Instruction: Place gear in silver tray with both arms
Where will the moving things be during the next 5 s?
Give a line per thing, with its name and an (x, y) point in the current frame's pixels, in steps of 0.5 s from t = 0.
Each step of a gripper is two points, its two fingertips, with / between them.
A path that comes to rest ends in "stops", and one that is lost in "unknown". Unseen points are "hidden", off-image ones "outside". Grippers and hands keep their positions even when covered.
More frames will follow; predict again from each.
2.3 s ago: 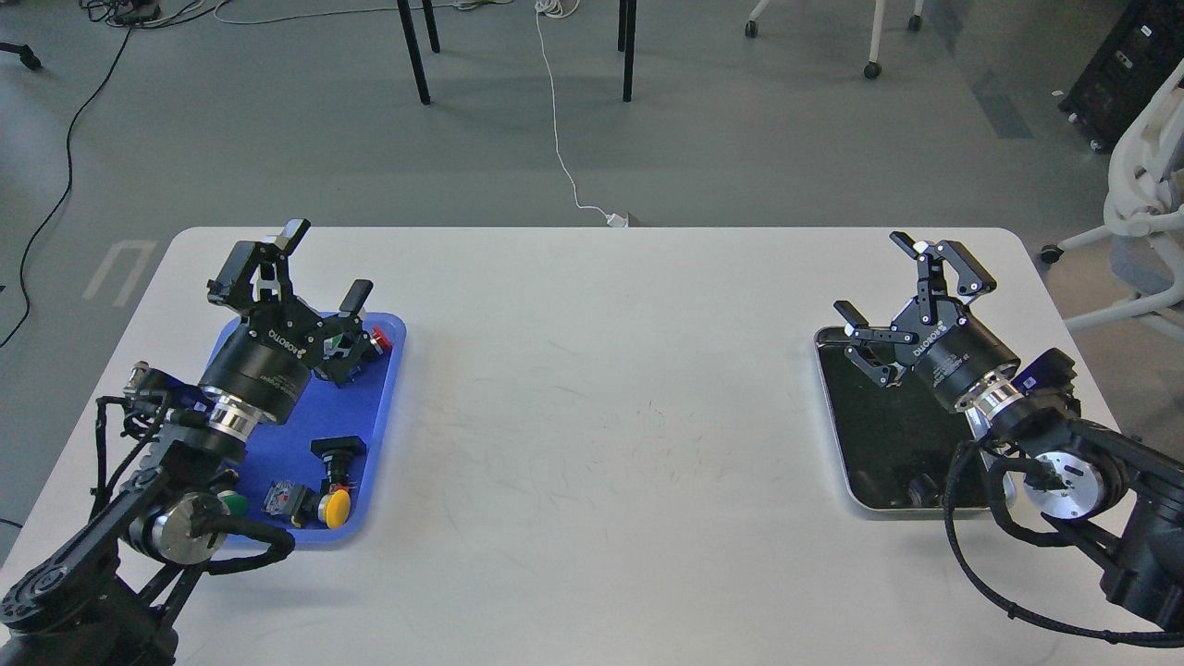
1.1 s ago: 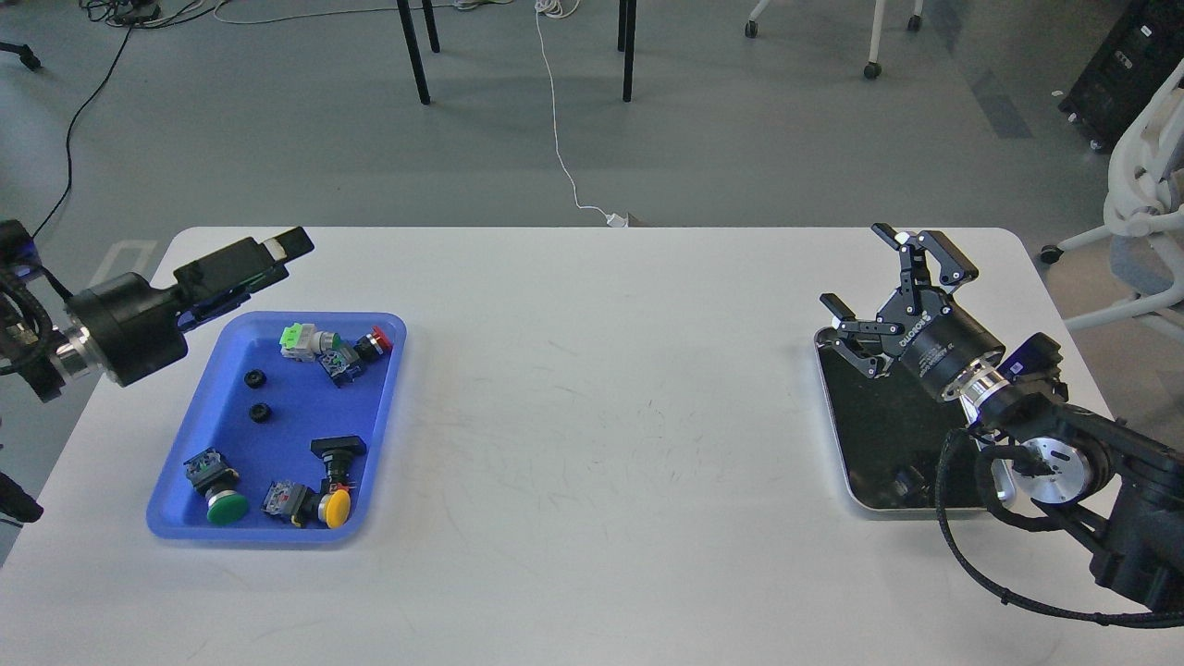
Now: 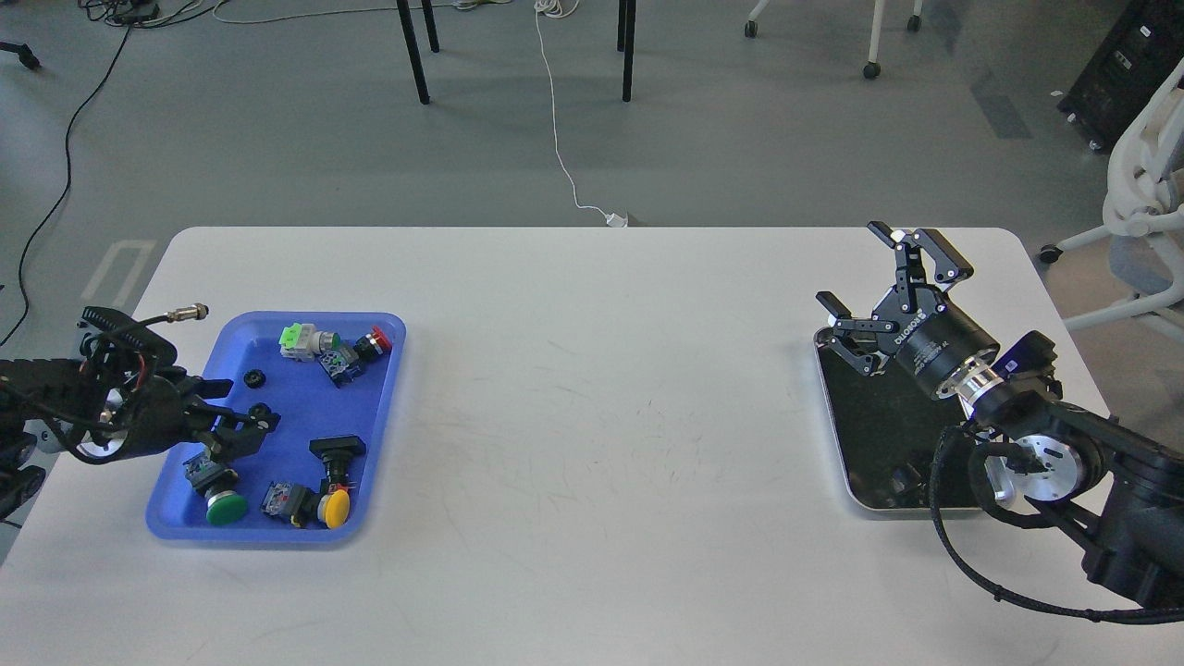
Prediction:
small black gear: (259, 413) (264, 401) (270, 386) (291, 349) (490, 346) (629, 424) (672, 468) (659, 469) (651, 468) stops
robot's left gripper: (278, 415)/(237, 390) (289, 417)/(259, 398) (270, 416)/(263, 411) (299, 327)/(292, 321) (525, 321)/(520, 313) (654, 422)/(650, 413) (691, 462)/(688, 453) (669, 465)/(666, 456) (667, 477)/(662, 460) (673, 496)/(654, 433) (662, 280)/(620, 290)
robot's right gripper: (874, 225)/(824, 289) (878, 224)/(829, 288) (875, 228)/(826, 292) (881, 223)/(831, 287) (894, 229)/(844, 292) (910, 236)/(860, 298) (910, 235)/(860, 298) (909, 236)/(859, 299) (910, 237)/(860, 300) (913, 237)/(863, 300) (919, 235)/(869, 298)

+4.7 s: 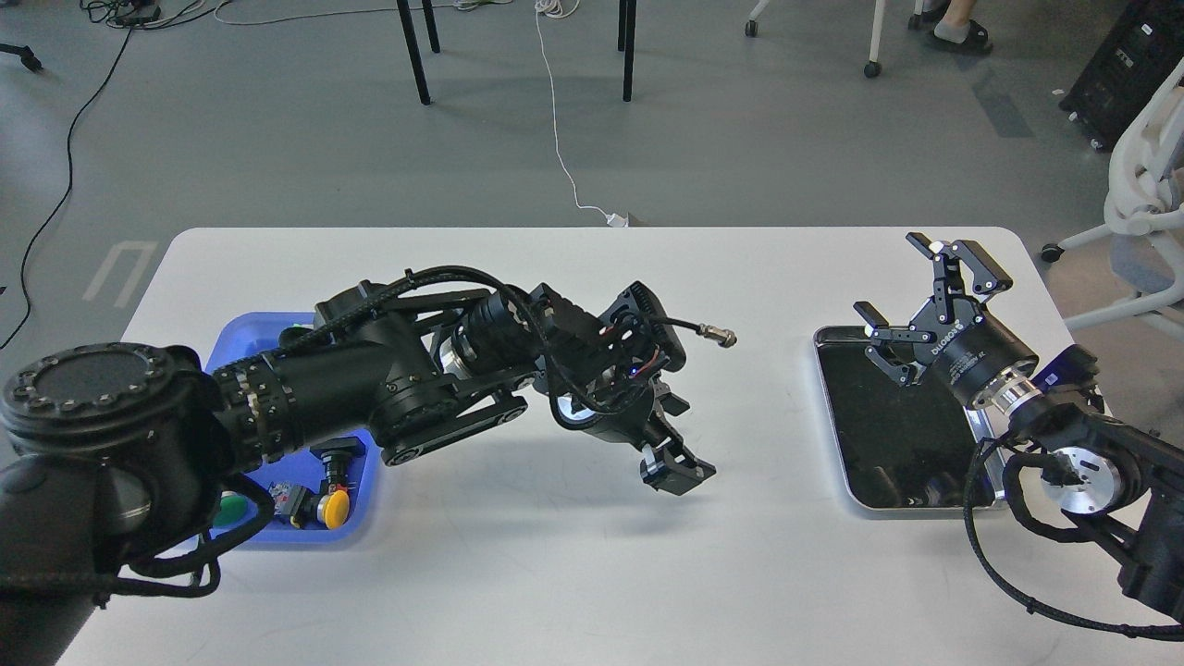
small black gear: (649, 466) (649, 466) (649, 466) (649, 466) (649, 466) hidden (649, 466) (649, 466) (649, 466) (645, 448) (686, 394)
robot's left gripper: (726, 454)/(693, 394) (497, 196)/(503, 256) (277, 226)/(335, 283) (248, 226)/(311, 282) (244, 232)/(307, 288) (248, 234)/(312, 290) (244, 233)/(308, 289) (243, 235)/(307, 291) (236, 234)/(301, 289) (236, 234)/(301, 289) (243, 226)/(308, 282)
robot's right gripper: (915, 235)/(864, 298) (916, 234)/(866, 298) (841, 236)/(828, 302) (655, 310)/(709, 298) (659, 429)/(694, 376) (644, 472)/(673, 418) (653, 482)/(674, 441) (634, 486)/(653, 446) (641, 488)/(652, 462) (647, 479)/(650, 472) (641, 402)/(644, 393)

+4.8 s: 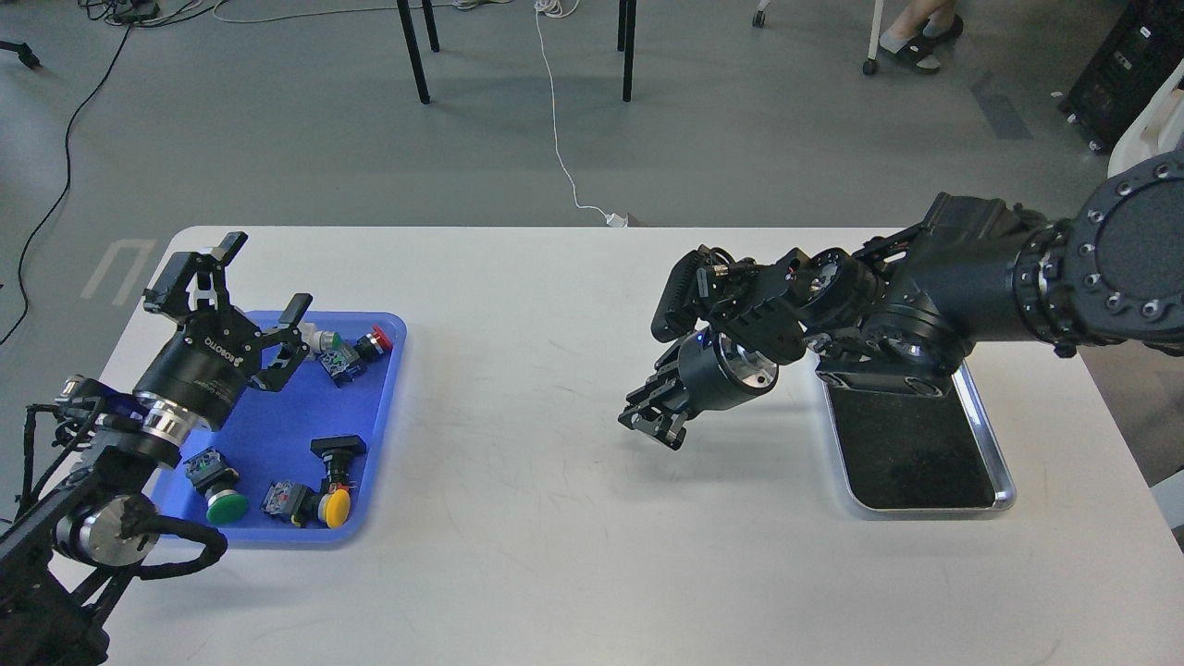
small black gear: (635, 409) (801, 361) (898, 362) (901, 397) (888, 404) stops
robot's left gripper: (239, 233)/(304, 288) (245, 220)/(311, 277) (251, 221)/(317, 278) (250, 227)/(315, 283) (250, 227)/(316, 284) (248, 226)/(314, 283) (251, 224)/(317, 280) (334, 243)/(329, 288) (287, 372)/(232, 341) (278, 379)/(230, 358) (280, 377)/(233, 357)
robot's right gripper: (633, 415)/(636, 407) (804, 322)/(807, 314) (924, 379)/(930, 372) (913, 401)/(920, 393) (876, 419)/(900, 392) (830, 348)/(882, 322) (841, 197)/(845, 258) (857, 243)/(826, 311) (829, 256)/(802, 322) stops

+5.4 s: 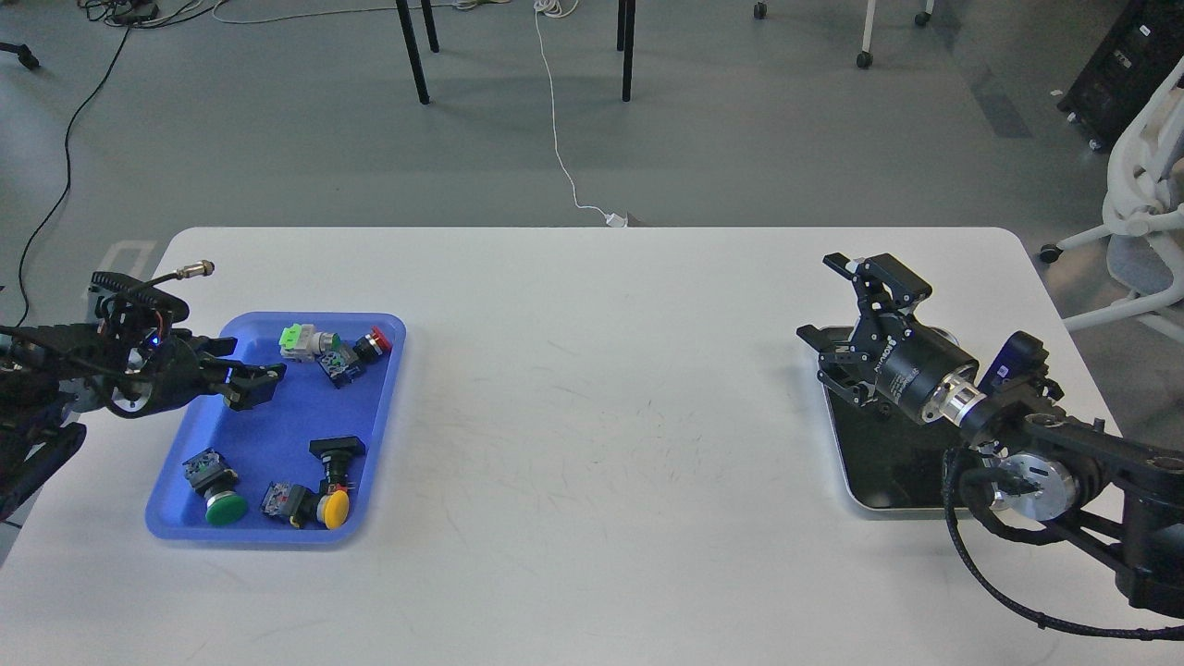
small black gear: (255, 379) (255, 379) (261, 354) (393, 317) (562, 343) (661, 432) (668, 458) (668, 469) stops
robot's left gripper: (284, 366)/(237, 344) (279, 378)/(253, 365) (275, 365)/(268, 362) (348, 276)/(342, 270) (602, 347)/(598, 339) (685, 448)/(682, 439) (683, 462)/(679, 452) (685, 486)/(679, 466) (696, 502)/(678, 438) (637, 267)/(597, 268) (315, 223)/(358, 280)
robot's right gripper: (830, 258)/(803, 324) (831, 257)/(804, 323) (831, 258)/(804, 324) (840, 252)/(812, 318) (897, 244)/(857, 309) (918, 249)/(875, 313) (917, 252)/(874, 315) (915, 253)/(873, 317) (916, 252)/(873, 315) (909, 252)/(867, 317) (799, 251)/(796, 313)

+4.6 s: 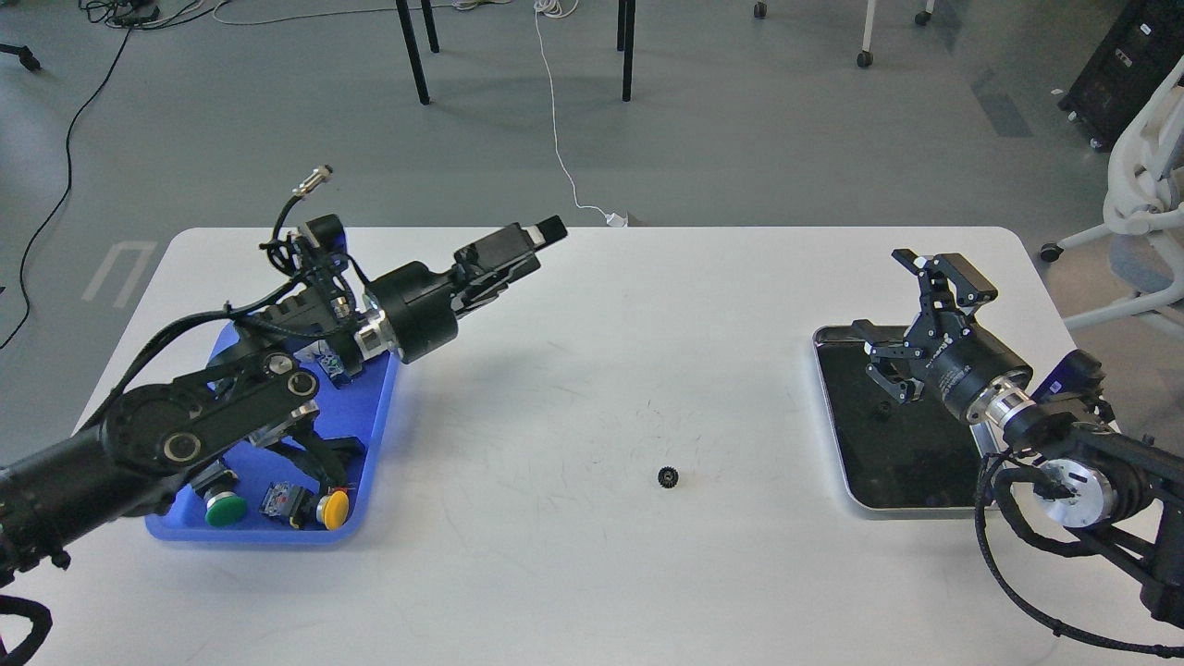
small black gear: (668, 477) (668, 477) hidden hidden hidden hidden (726, 425) (873, 399) (916, 437) (908, 454) (905, 459)
robot's left gripper: (527, 210)/(515, 255) (292, 213)/(347, 269) (282, 211)/(342, 267) (271, 209)/(333, 265) (276, 211)/(338, 267) (274, 211)/(337, 267) (276, 212)/(339, 267) (297, 214)/(359, 270) (304, 215)/(366, 270) stops
robot's right gripper: (896, 252)/(858, 317) (745, 283)/(770, 326) (668, 446)/(709, 403) (657, 492)/(674, 450) (663, 494)/(680, 457) (670, 480)/(674, 471) (677, 421)/(680, 414) (909, 403)/(914, 397) (918, 447)/(925, 439) (898, 466)/(924, 436) (818, 343)/(870, 324)

